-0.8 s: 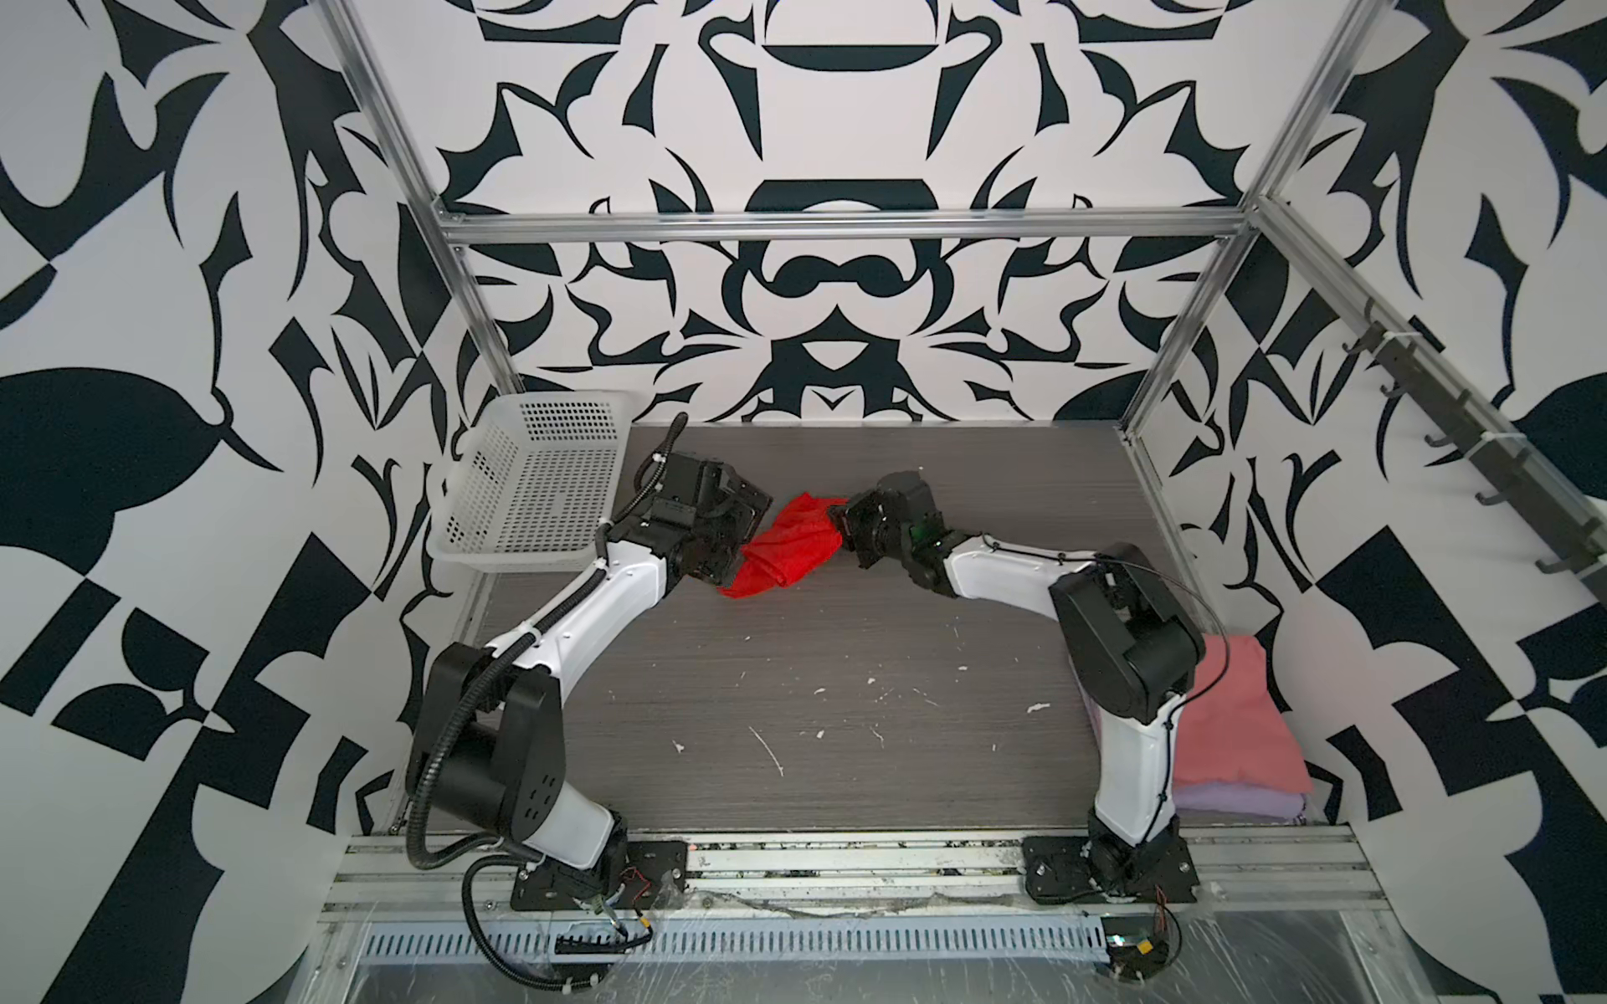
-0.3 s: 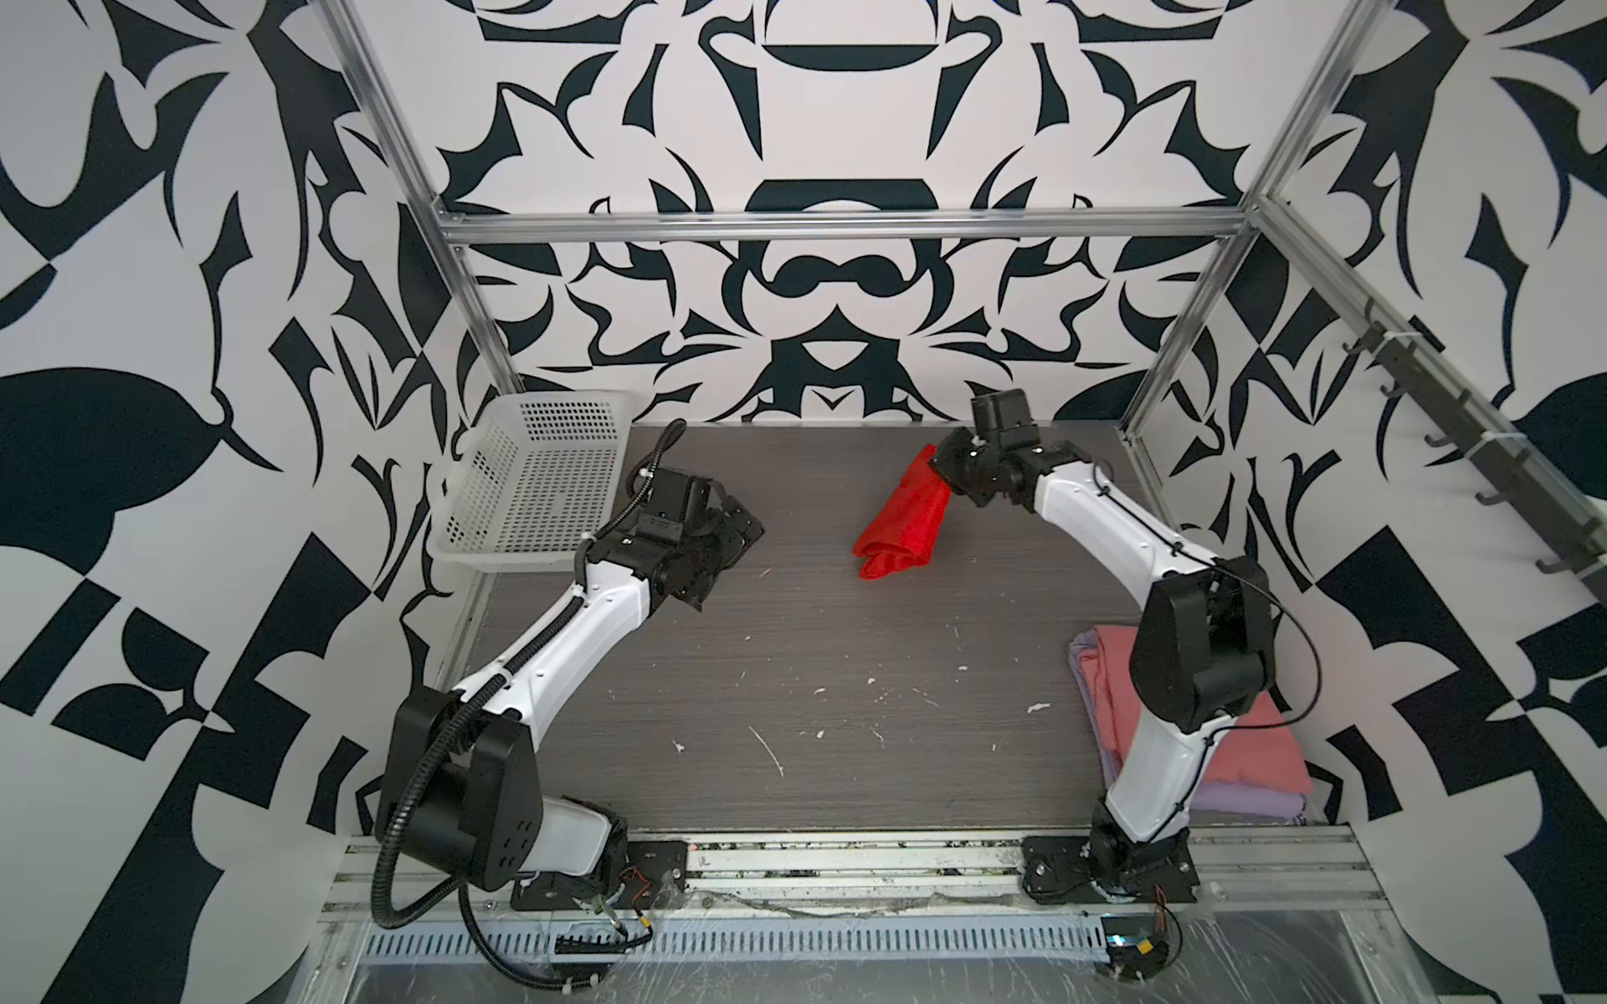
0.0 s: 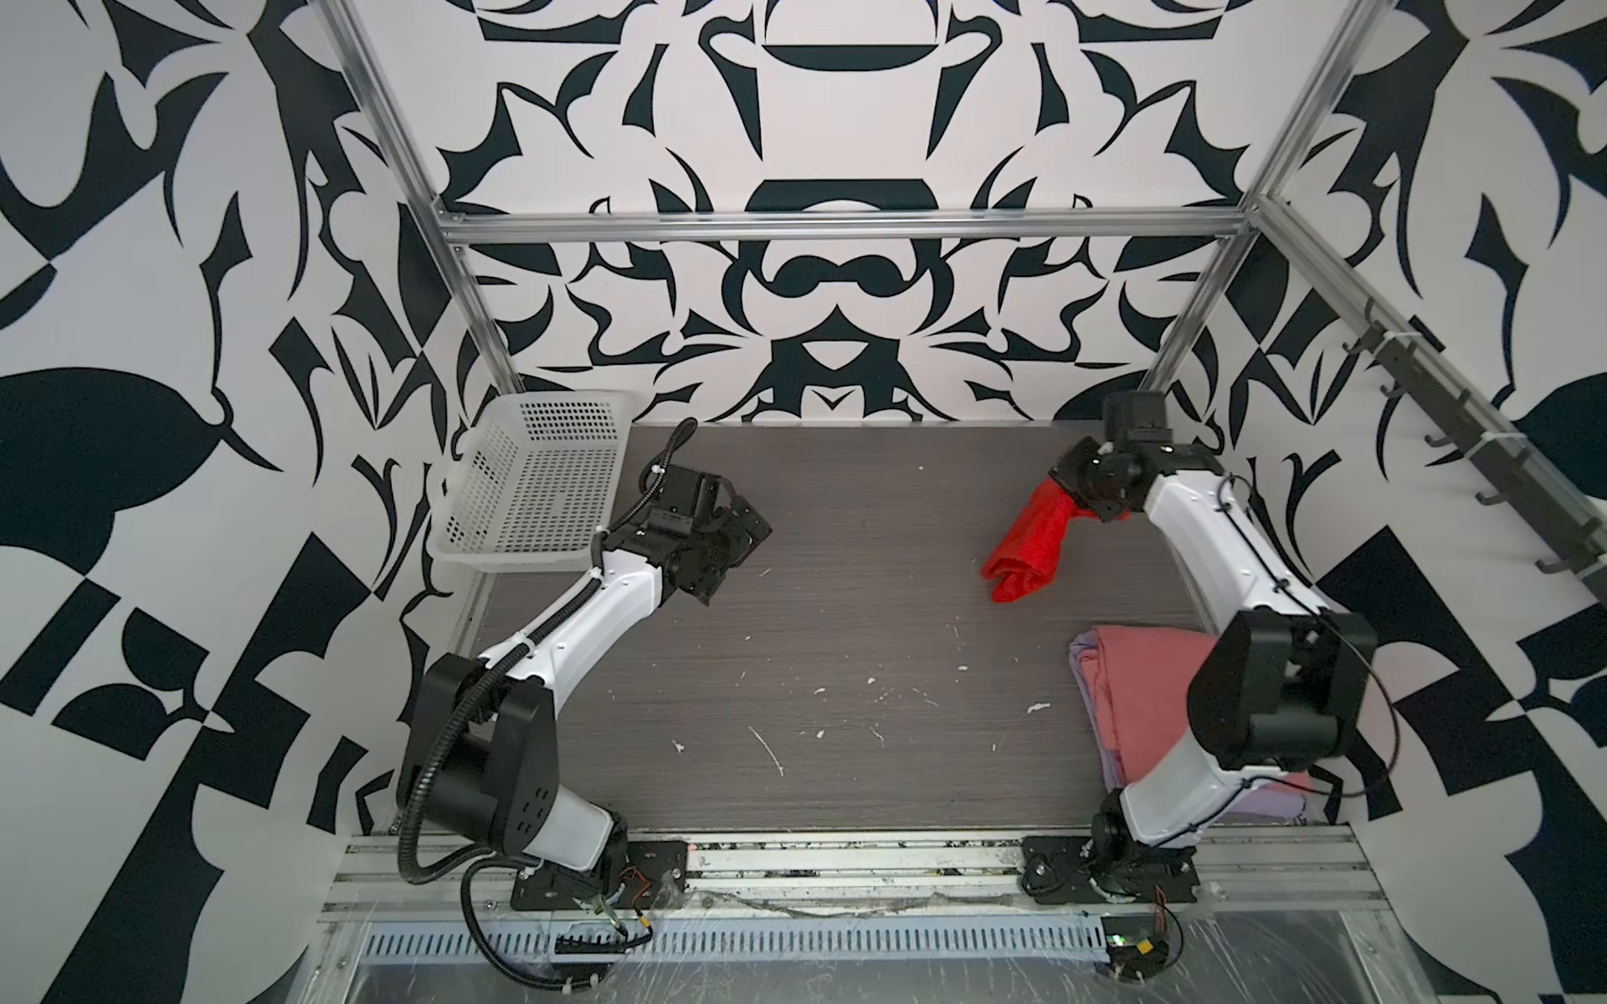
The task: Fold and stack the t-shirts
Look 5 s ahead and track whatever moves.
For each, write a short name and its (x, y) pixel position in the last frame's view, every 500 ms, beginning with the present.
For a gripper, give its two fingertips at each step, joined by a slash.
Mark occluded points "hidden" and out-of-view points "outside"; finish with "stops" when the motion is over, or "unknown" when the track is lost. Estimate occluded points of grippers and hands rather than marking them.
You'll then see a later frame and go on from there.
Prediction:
red t-shirt: (1032, 540) (1125, 576) (1153, 607) (1142, 633) (1135, 648) (1155, 644) (1165, 650) (1171, 669) (1194, 688) stops
right gripper: (1055, 472)/(1070, 494) (1160, 515)/(1177, 543) (1203, 557)/(1220, 587) (1200, 595)/(1218, 625) (1198, 615)/(1215, 643) (1218, 610)/(1236, 638) (1223, 629)/(1240, 655) (1224, 672)/(1237, 696) (1254, 686)/(1264, 712) (1277, 648)/(1291, 691) (1221, 631)/(1238, 690)

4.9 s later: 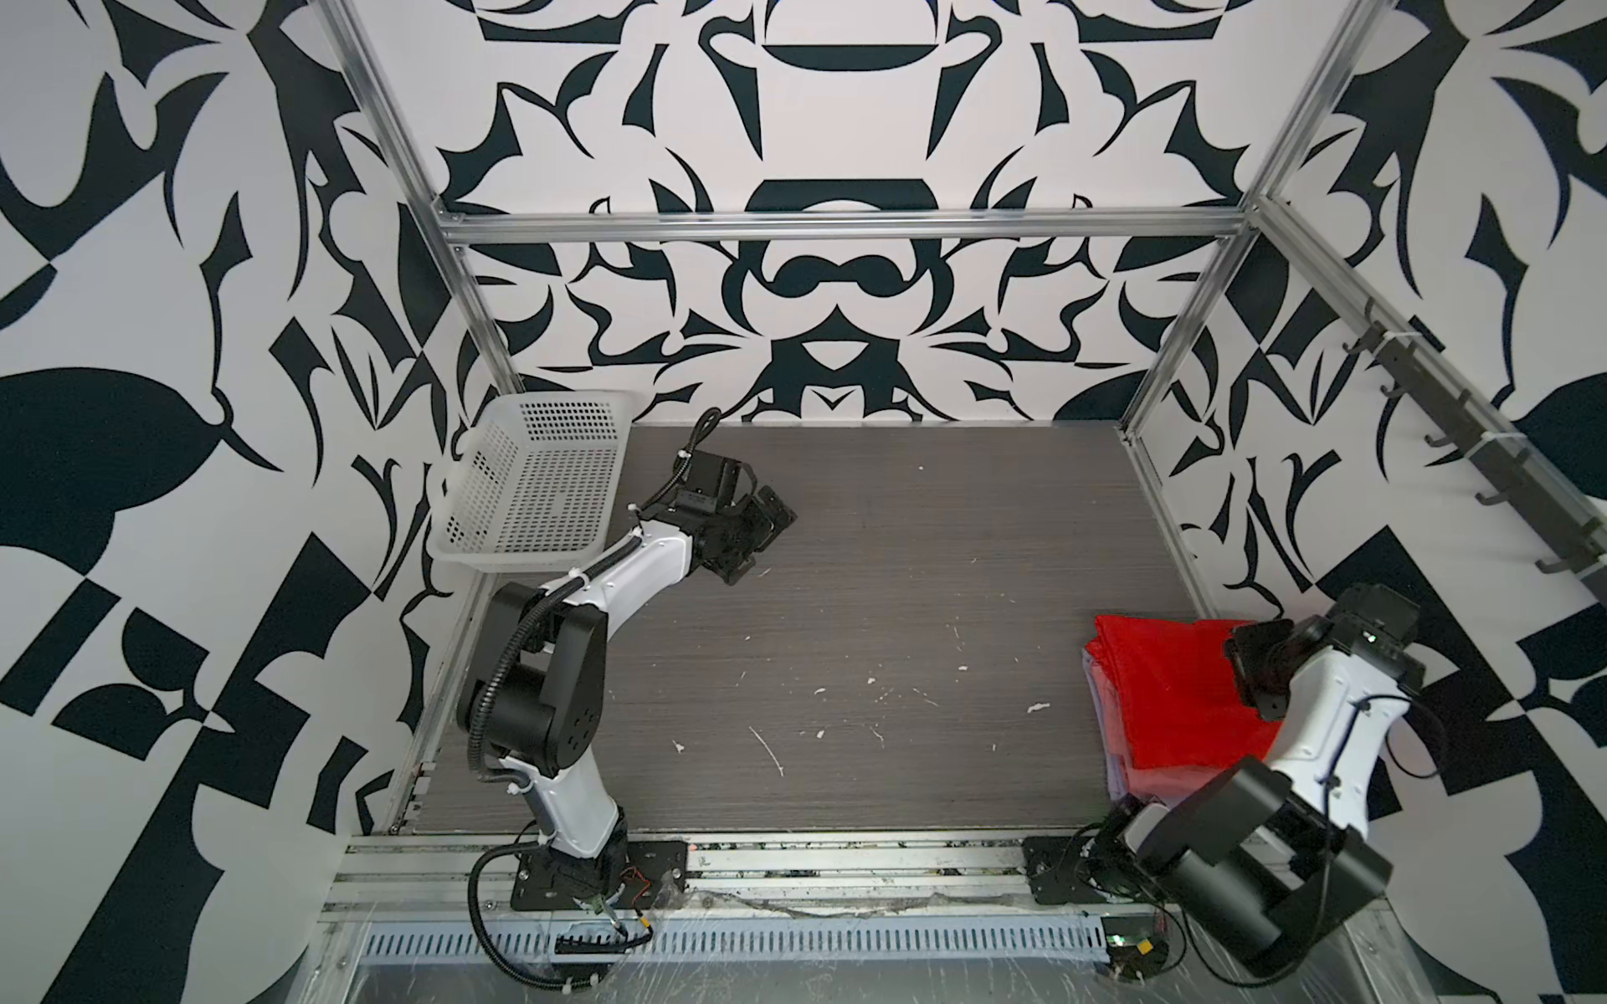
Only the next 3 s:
left gripper: (794, 515)/(736, 577) (697, 515)/(686, 563) (620, 529)/(644, 566) (619, 583)/(638, 621) (623, 575)/(642, 612) stops
right gripper: (1230, 640)/(1253, 703) (1181, 593)/(1180, 640) (1122, 558)/(1105, 594) (1040, 573)/(1033, 610) (1031, 575)/(1024, 611) (1021, 577)/(1016, 612) (1014, 577)/(1009, 615)

